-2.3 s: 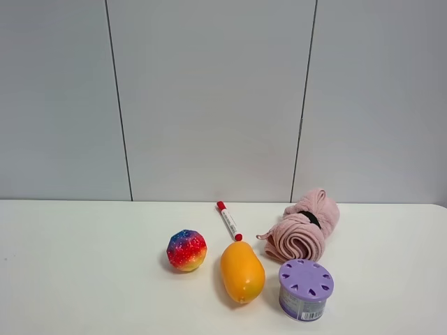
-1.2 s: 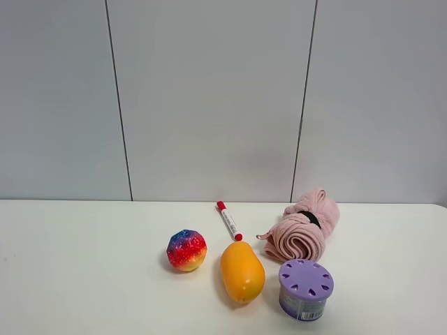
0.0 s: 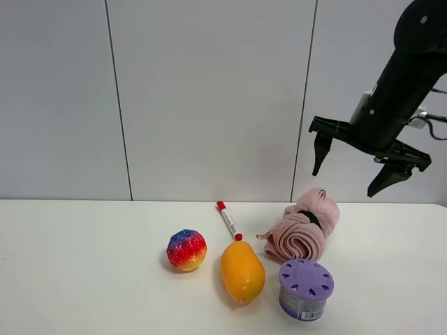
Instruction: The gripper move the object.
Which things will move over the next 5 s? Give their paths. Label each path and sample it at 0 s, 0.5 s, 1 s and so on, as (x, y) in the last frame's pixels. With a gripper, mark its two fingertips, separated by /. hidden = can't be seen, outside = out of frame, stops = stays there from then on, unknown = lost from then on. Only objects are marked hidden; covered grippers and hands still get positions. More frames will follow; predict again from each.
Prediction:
rolled pink towel with black band: (305, 227) (305, 228) (306, 229) (269, 195) (206, 137) (181, 135) (179, 170) (177, 204) (175, 208) stops
black robot gripper: (314, 175)/(369, 196) (306, 194)/(350, 212) (298, 212)/(331, 228) (258, 184)/(287, 199) (198, 125)/(227, 140) (172, 125)/(200, 137) (170, 163)/(195, 172) (167, 200)/(191, 206) (159, 201)/(196, 208) (183, 159)/(229, 166) (261, 143)/(314, 146)

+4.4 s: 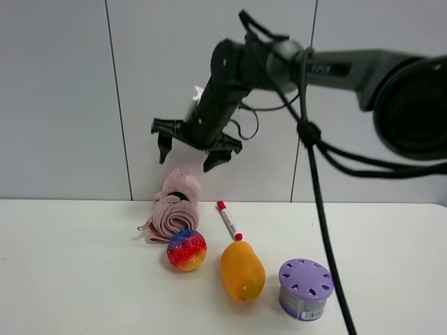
black robot gripper: (161, 163)/(205, 172) (239, 148)/(290, 151) (317, 132)/(375, 131) (379, 119)/(444, 114) outside outside outside outside outside outside outside

